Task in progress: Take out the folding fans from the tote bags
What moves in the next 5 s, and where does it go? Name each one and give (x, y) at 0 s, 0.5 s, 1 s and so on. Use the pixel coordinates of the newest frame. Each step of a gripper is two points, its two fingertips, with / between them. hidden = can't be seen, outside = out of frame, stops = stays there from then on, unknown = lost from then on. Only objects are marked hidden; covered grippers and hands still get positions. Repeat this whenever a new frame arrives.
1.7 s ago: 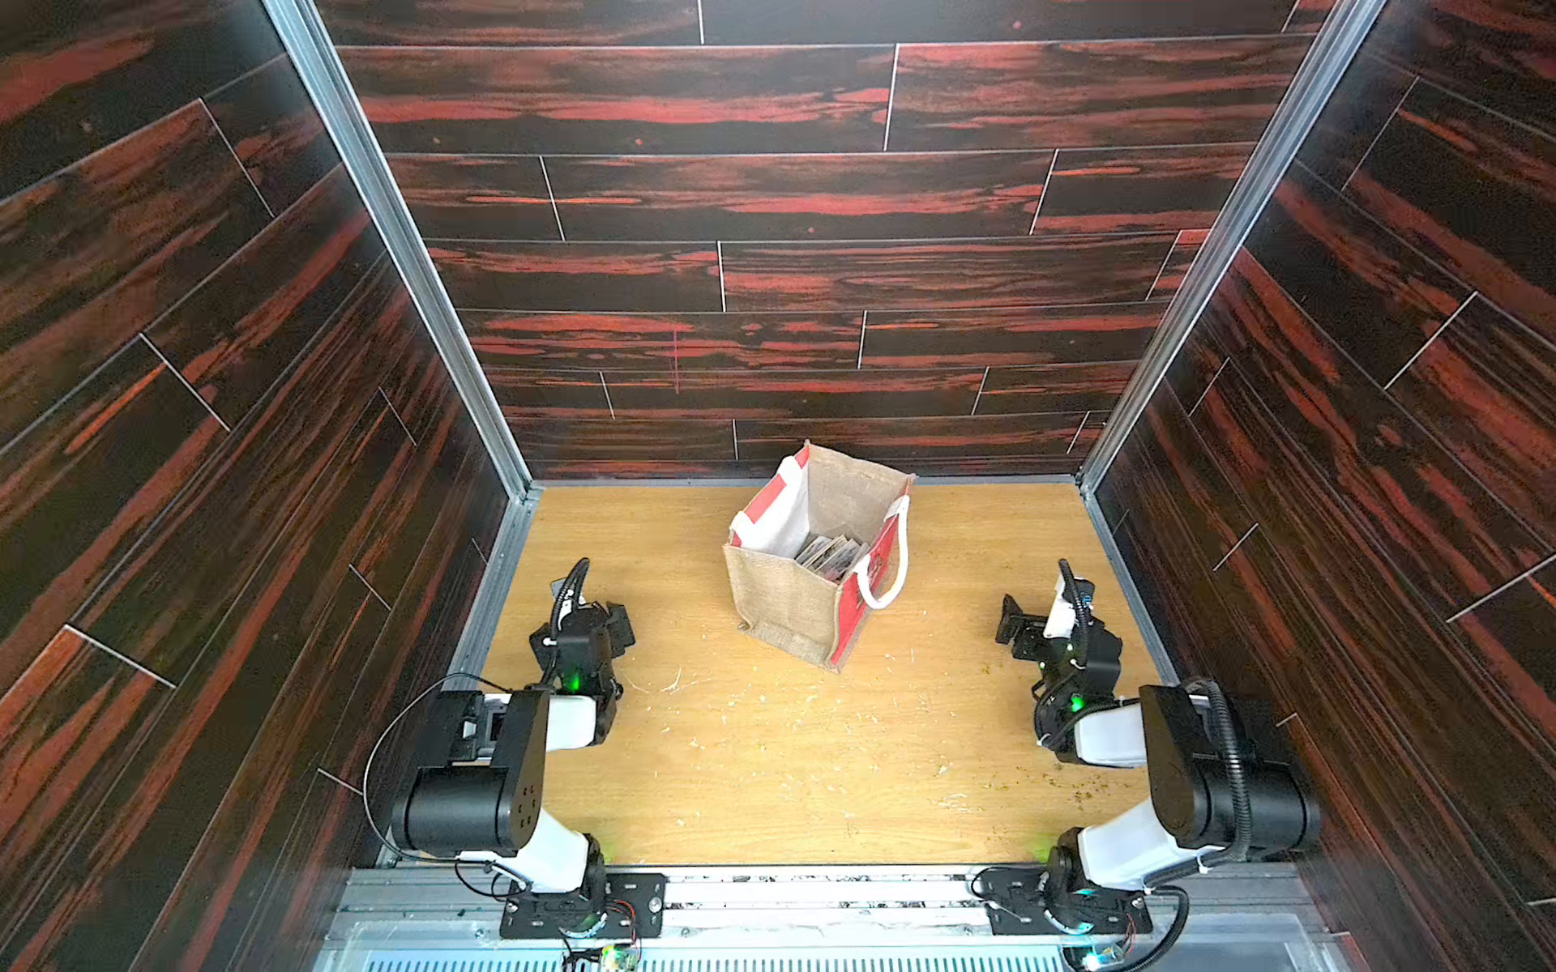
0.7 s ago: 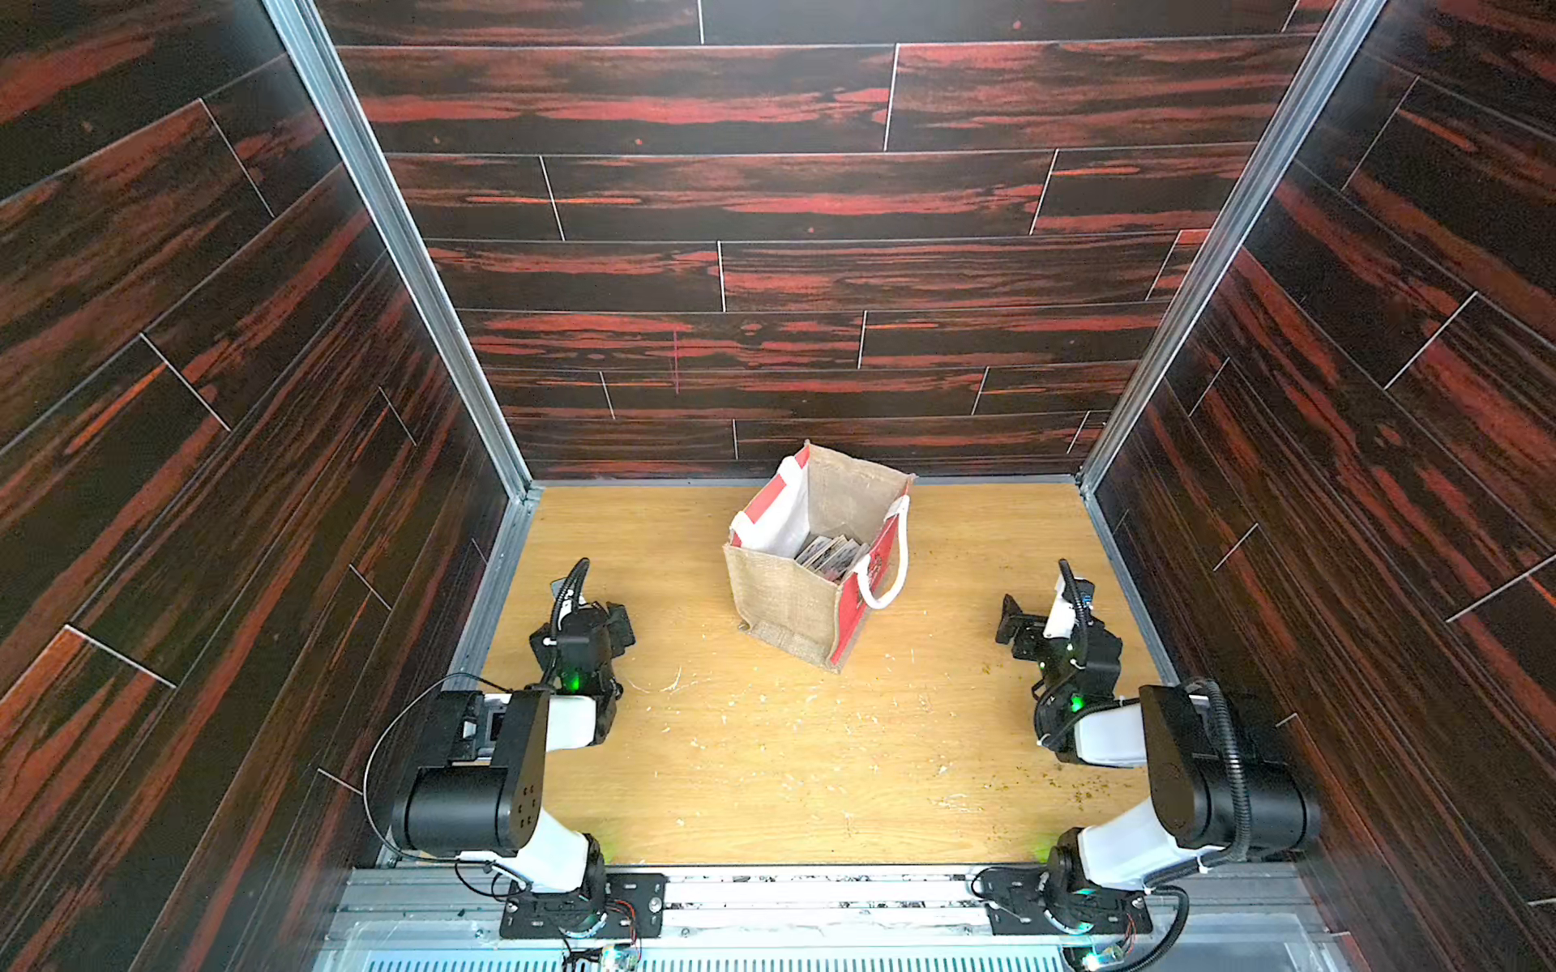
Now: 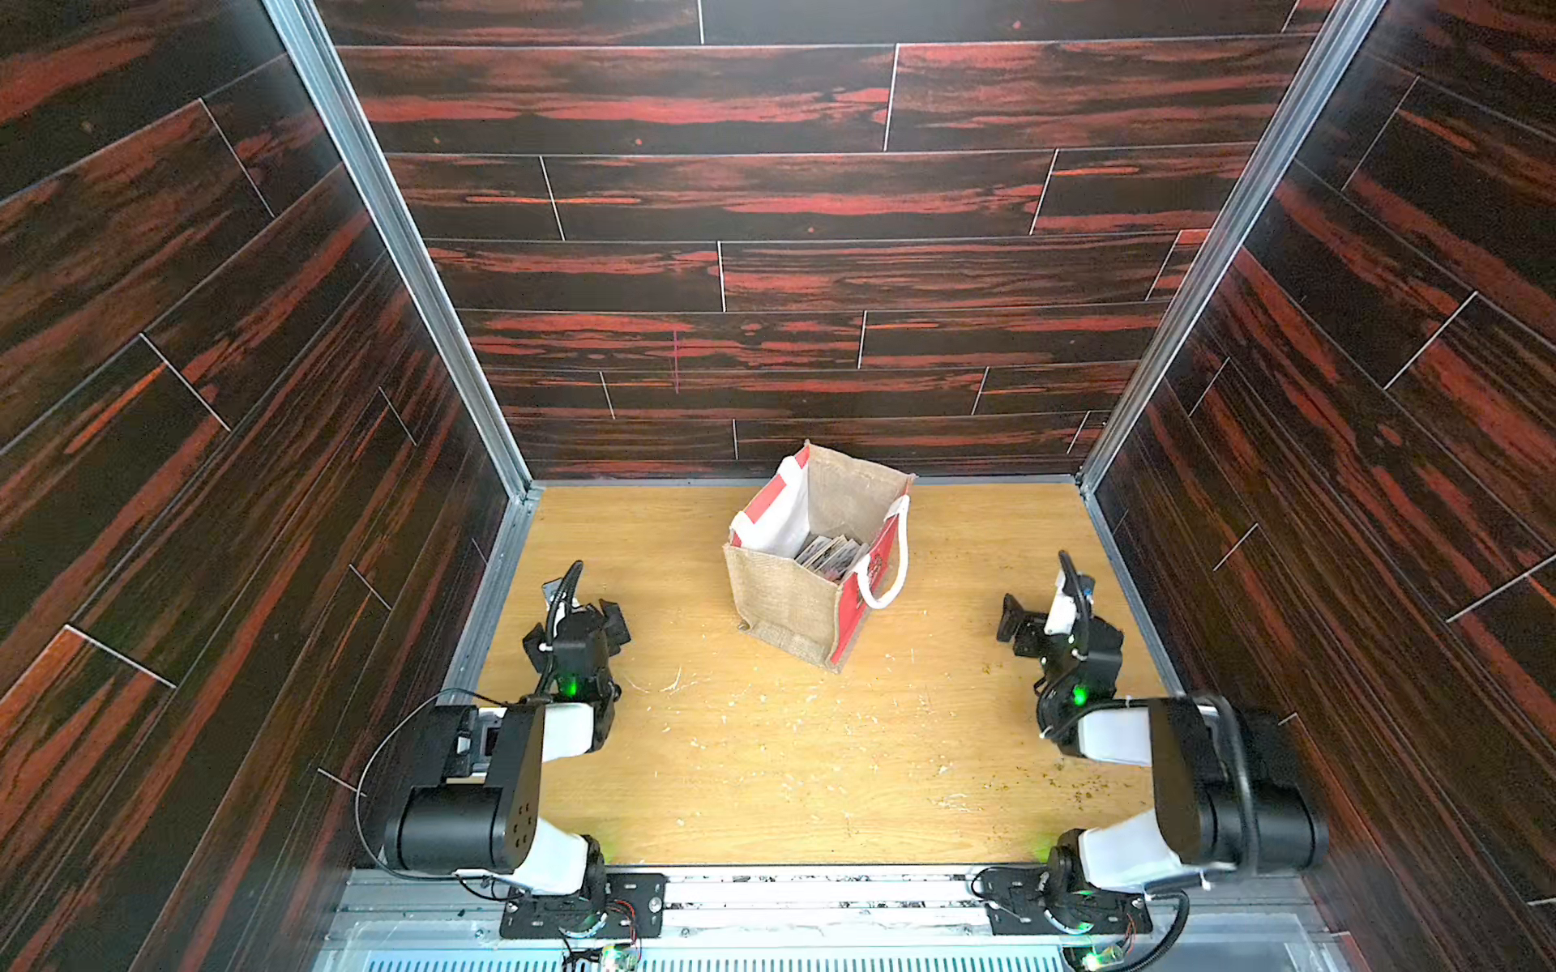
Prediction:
burlap tote bag with red trim: (817, 556) (817, 556) (817, 556) (817, 556) (817, 556) (825, 553) (824, 552) (822, 552) (820, 576) (817, 604) (814, 627)
folding fan with grey pattern: (829, 556) (829, 556) (829, 556) (829, 556) (829, 556) (833, 553) (828, 546) (820, 540) (817, 563) (817, 595) (816, 619)
folding fan with pink pattern: (819, 554) (819, 554) (819, 554) (819, 554) (819, 554) (823, 548) hidden hidden hidden hidden (807, 610)
robot's left gripper: (541, 626)/(599, 603) (509, 565)/(574, 535) (616, 483)/(671, 459) (720, 460)/(779, 453) (750, 504)/(787, 507) (768, 482)/(770, 483) (784, 453)/(787, 453) (815, 472)/(818, 473) (809, 493)/(812, 494) (825, 515)/(827, 516) (814, 542)/(816, 543)
robot's right gripper: (1006, 597)/(1064, 604) (1035, 557)/(1095, 576) (1045, 565)/(1106, 593) (1056, 572)/(1119, 605) (1055, 577)/(1120, 608) (982, 552)/(1034, 570) (897, 551)/(931, 559) (844, 598)/(871, 602) (835, 598)/(854, 602) (819, 631)/(830, 634) (815, 646)/(823, 649)

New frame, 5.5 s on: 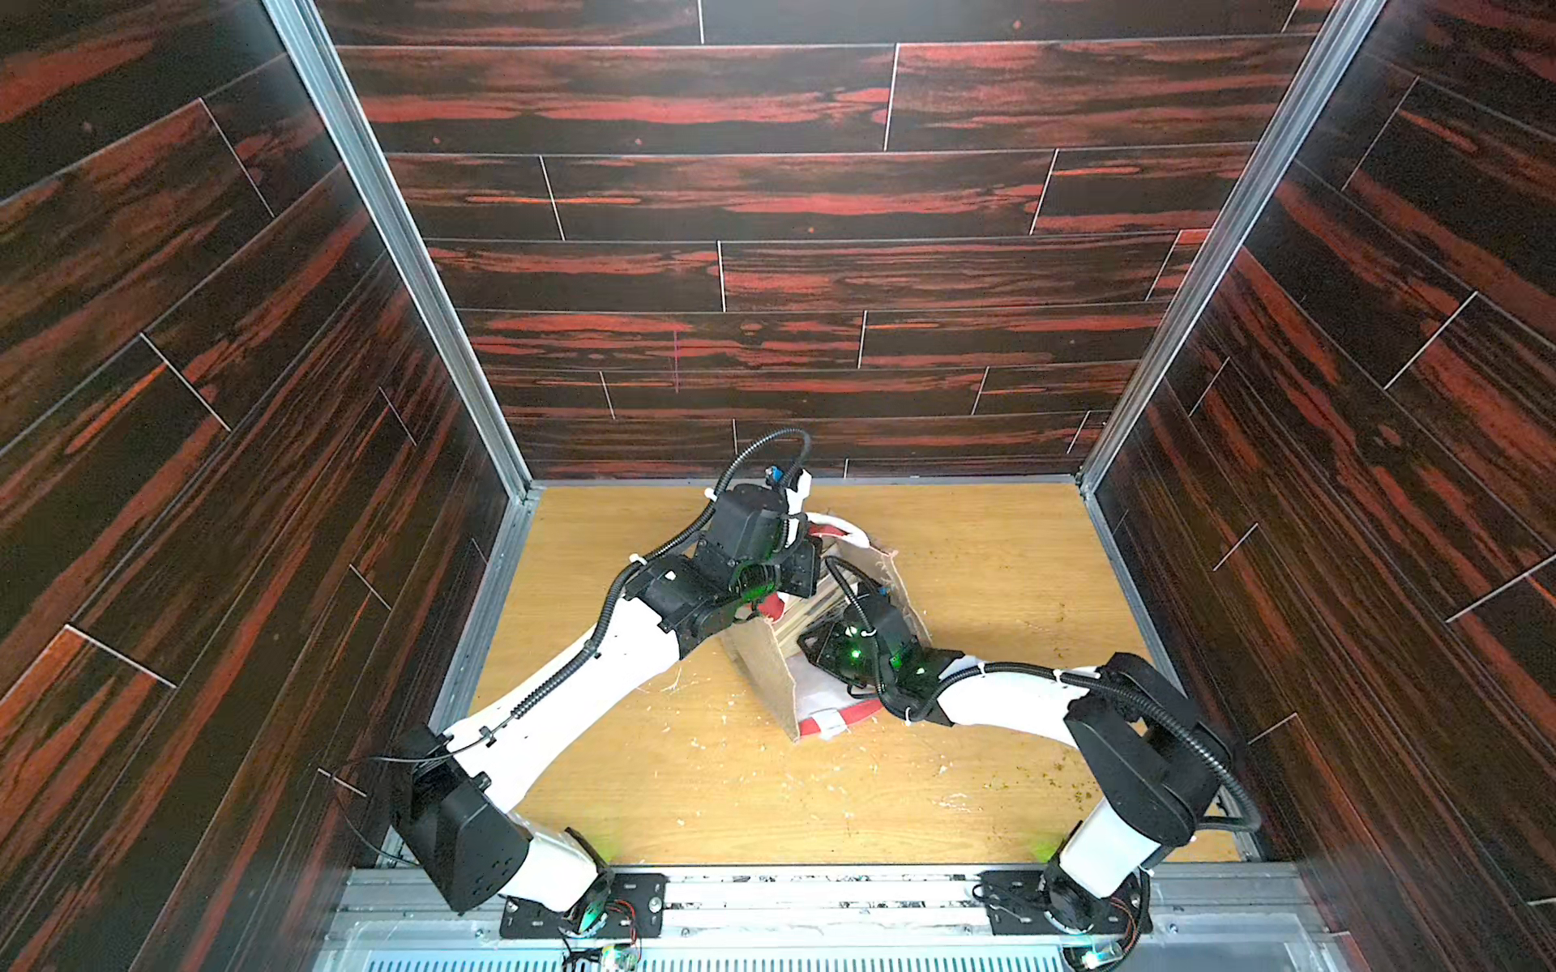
folding fan with grey pattern: (812, 617) (812, 617) (811, 619) (810, 619) (810, 617) (808, 615) (809, 615) (812, 614) (816, 608) (830, 596) (841, 604)
robot's right gripper: (799, 640)/(812, 648) (794, 641)/(807, 651) (800, 645)/(811, 655) (800, 641)/(805, 646) (793, 638)/(798, 643) (794, 626)/(796, 628) (807, 634)/(808, 634) (831, 629)/(832, 629) (850, 600)/(851, 600) (857, 600)/(858, 600) (866, 633)/(867, 633)

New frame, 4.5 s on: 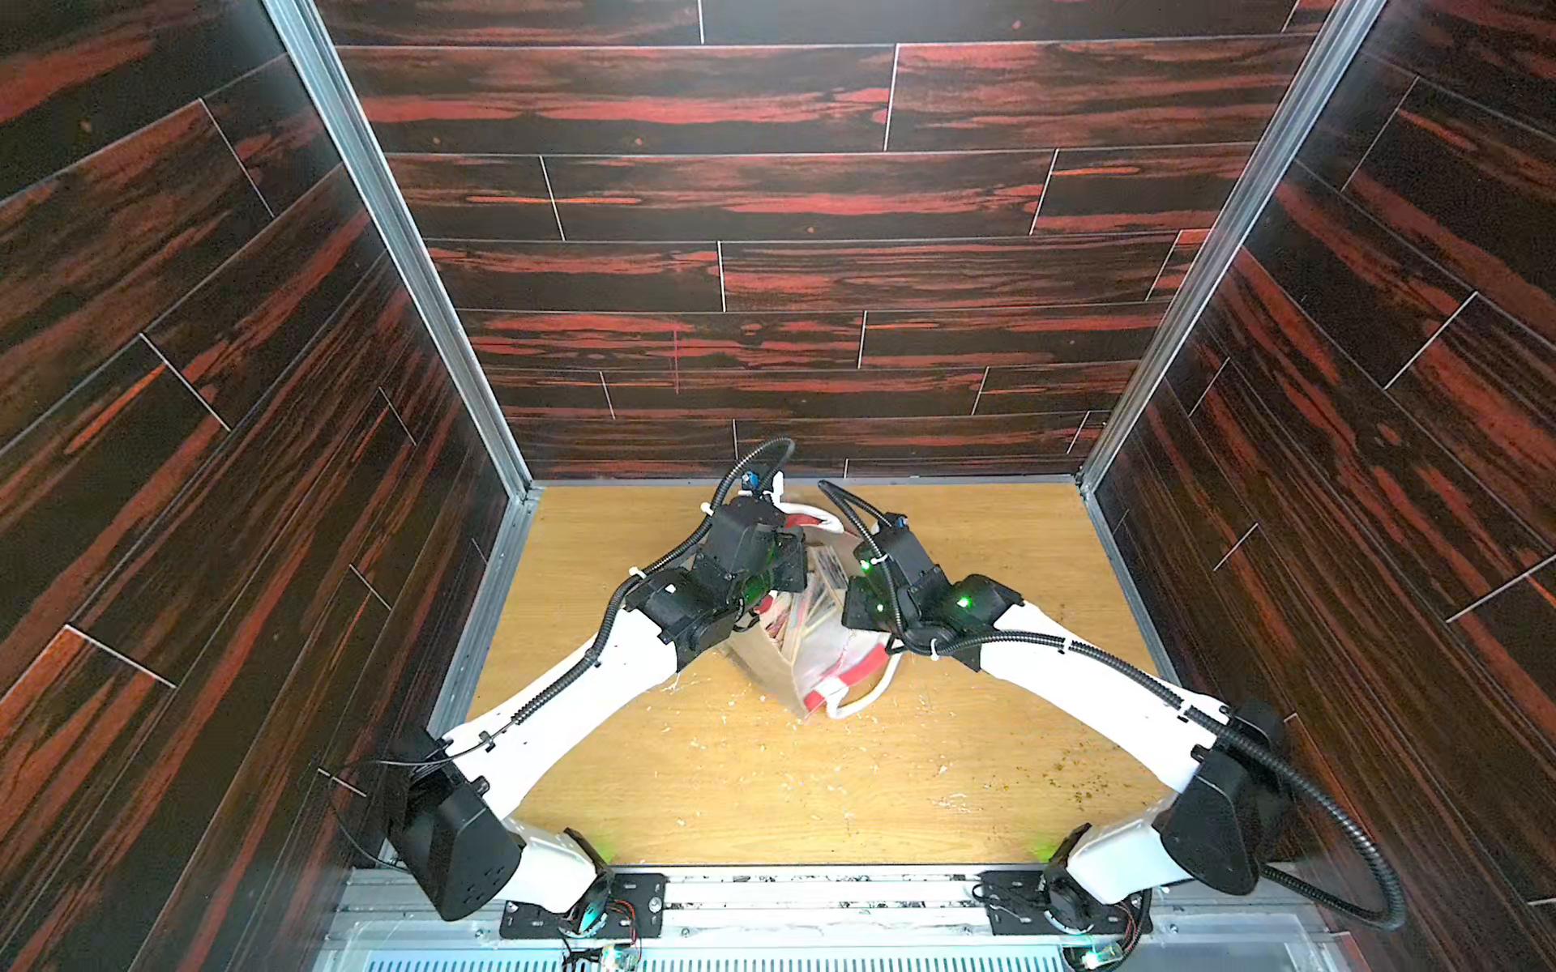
burlap tote bag with red trim: (807, 612) (807, 616) (804, 608) (797, 593) (784, 592) (771, 606) (771, 613) stops
folding fan with grey pattern: (829, 595) (841, 604) (859, 609) (898, 604) (956, 598) (983, 602) stops
folding fan with pink pattern: (795, 622) (797, 620) (793, 613) (785, 598) (769, 589) (751, 594) (751, 604) stops
folding fan with grey pattern: hidden (807, 612) (808, 605) (806, 593) (789, 588) (773, 594) (772, 601) (771, 607) (771, 607) (771, 607) hidden
robot's left gripper: (793, 537)/(796, 537) (794, 535)/(797, 535) (779, 522)/(782, 522) (748, 499)/(751, 499) (729, 502)/(732, 502) (720, 511)/(724, 512) (729, 521)/(732, 522) (735, 527)/(738, 528) stops
robot's right gripper: (856, 598)/(857, 598) (865, 633)/(866, 633) (878, 626)/(879, 626) (918, 623)/(919, 623) (992, 611)/(993, 611) (995, 609)/(995, 609) (988, 603)/(992, 604) (977, 594)/(1001, 604) (824, 634)/(844, 634) (765, 667)/(785, 667) (736, 656)/(756, 659)

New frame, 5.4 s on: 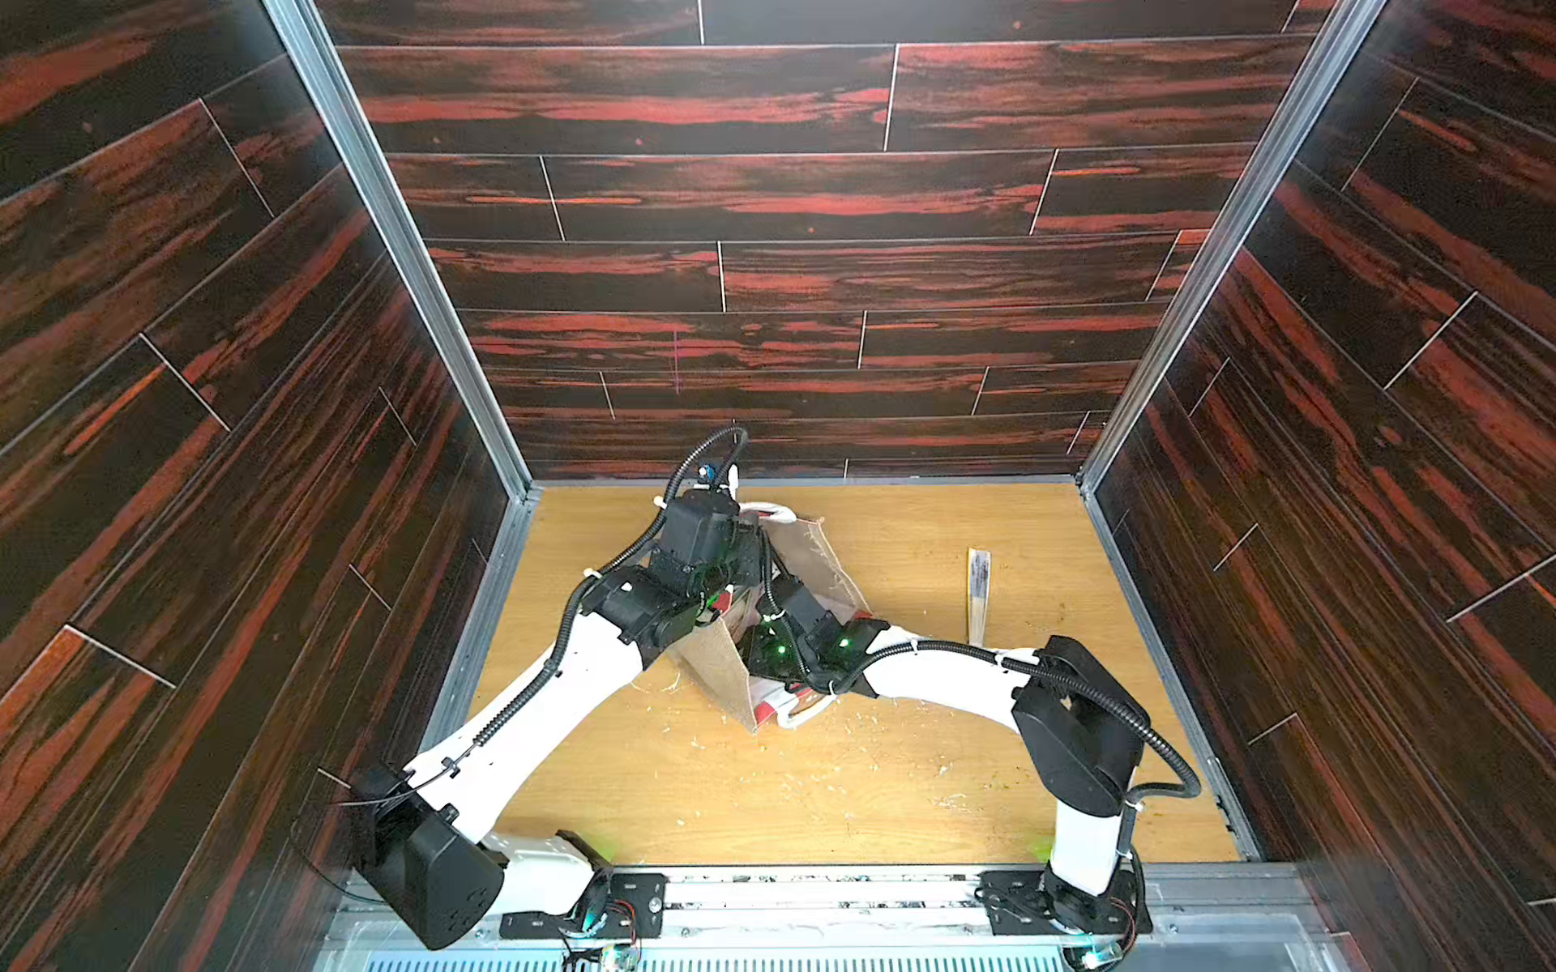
folding fan with pink pattern: hidden hidden hidden (796, 615) (855, 608) (951, 581) (947, 597) (925, 586) (928, 590) stops
robot's right gripper: (732, 654)/(753, 659) (734, 653)/(750, 657) (748, 655)/(752, 656) (777, 651)/(782, 651) (820, 650)/(825, 650) (953, 584)/(957, 585) (934, 616)/(937, 618) (918, 596)/(921, 598) (925, 599)/(935, 605) (945, 599)/(965, 611) (857, 648)/(877, 649)

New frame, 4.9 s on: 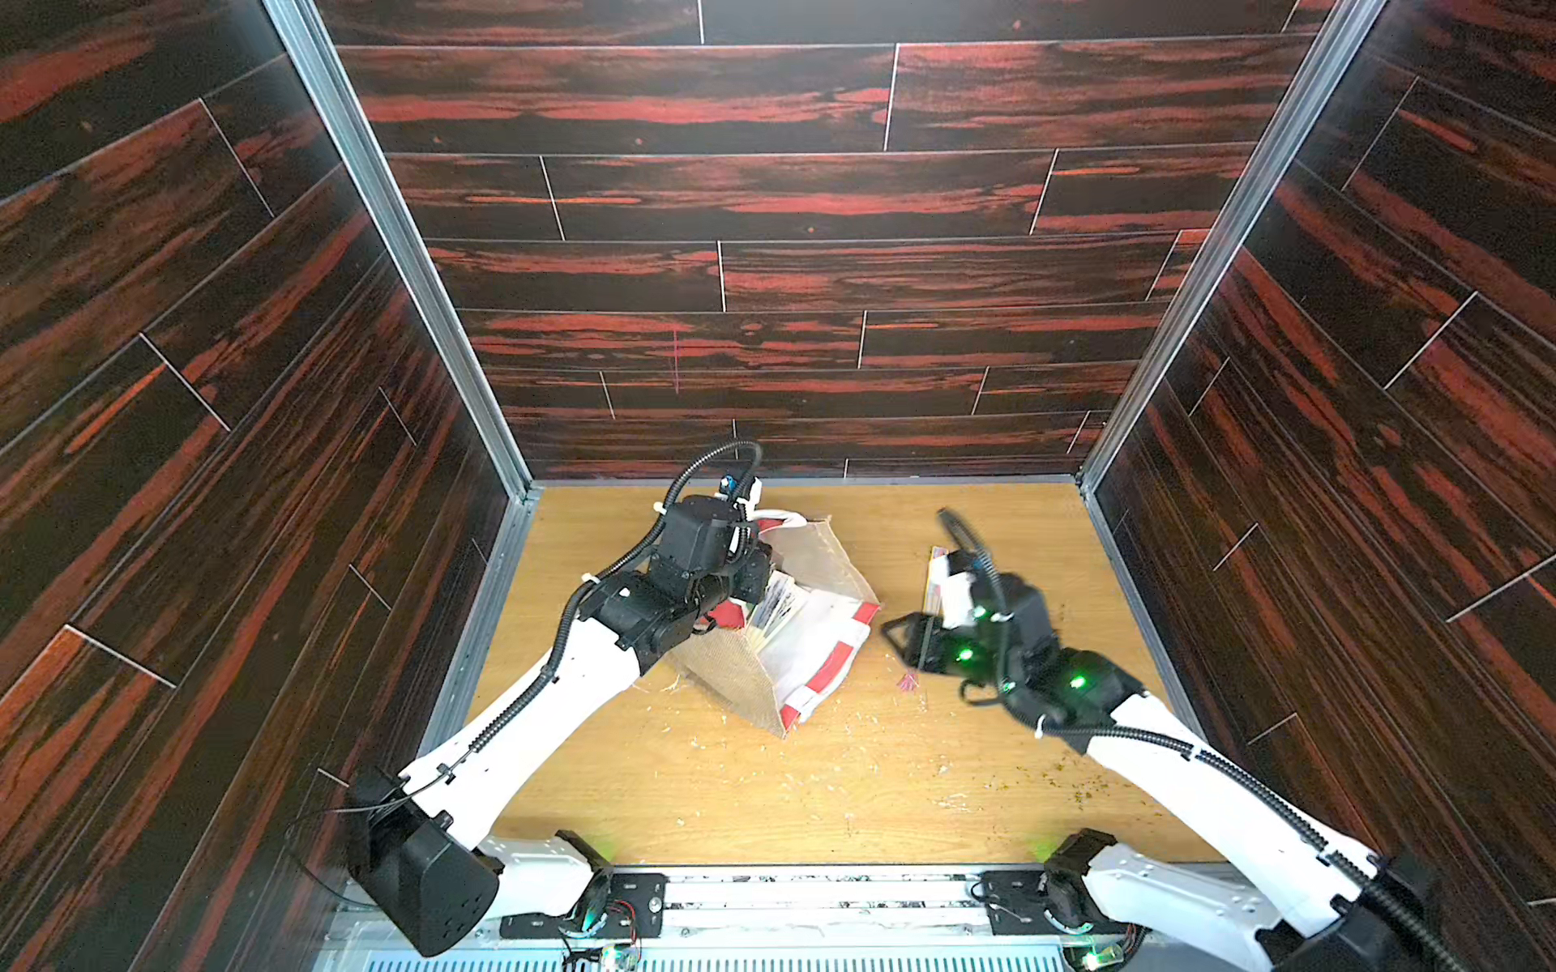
robot's left gripper: (760, 546)/(762, 547) (762, 547)/(764, 547) (762, 547)/(764, 548) (764, 549)/(766, 549) (767, 552)/(770, 553) (769, 553)/(772, 554) (770, 554)/(773, 555) (767, 570)/(769, 571) (780, 576)/(782, 577) (781, 574)/(783, 574) (755, 557)/(757, 558)
robot's right gripper: (882, 629)/(903, 633) (777, 668)/(797, 666) (757, 658)/(775, 659) (772, 644)/(783, 648) (770, 635)/(780, 639) (769, 640)/(774, 643) (772, 645)/(779, 650) (779, 639)/(786, 646) (779, 624)/(785, 631) (775, 621)/(777, 623) (789, 611)/(789, 611)

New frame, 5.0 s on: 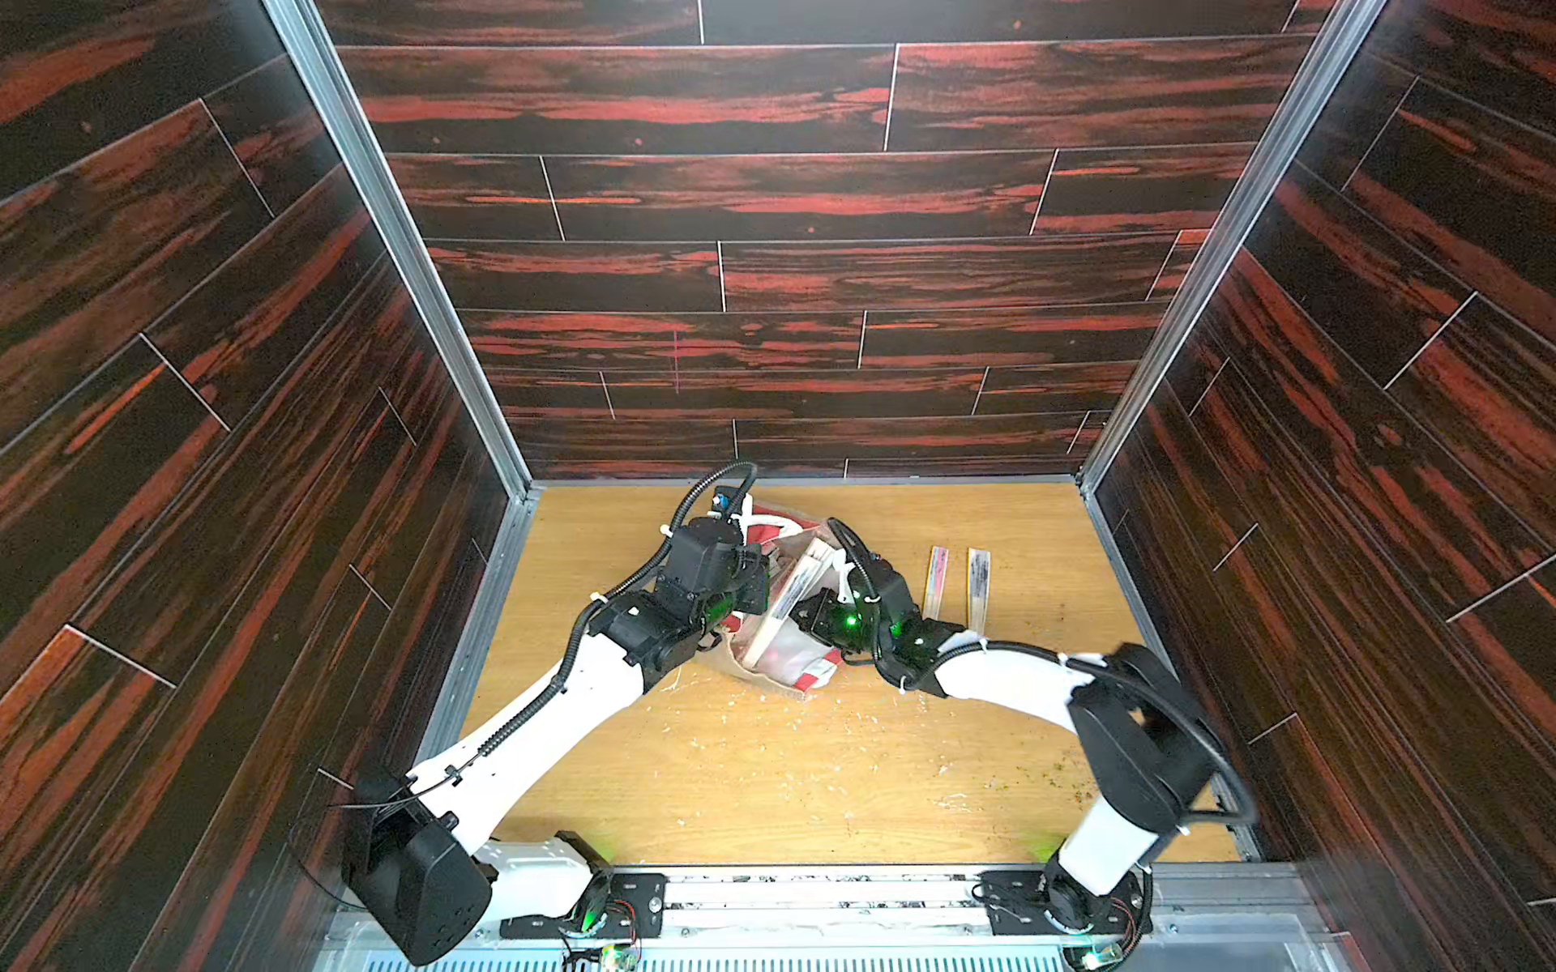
folding fan with grey pattern: (788, 605) (802, 598) (834, 573) (894, 562) (990, 550) (1038, 615) (1033, 601) (1019, 598) (1019, 598) hidden (1019, 598)
robot's right gripper: (789, 611)/(789, 611) (812, 600)/(813, 600) (834, 584)/(835, 584) (856, 557)/(857, 557) (1019, 568)/(1020, 568) (1047, 620)/(1048, 621) (1042, 597)/(1043, 597) (1032, 593)/(1045, 597) (1024, 578)/(1040, 587) (894, 627)/(906, 632) (845, 654)/(860, 658)

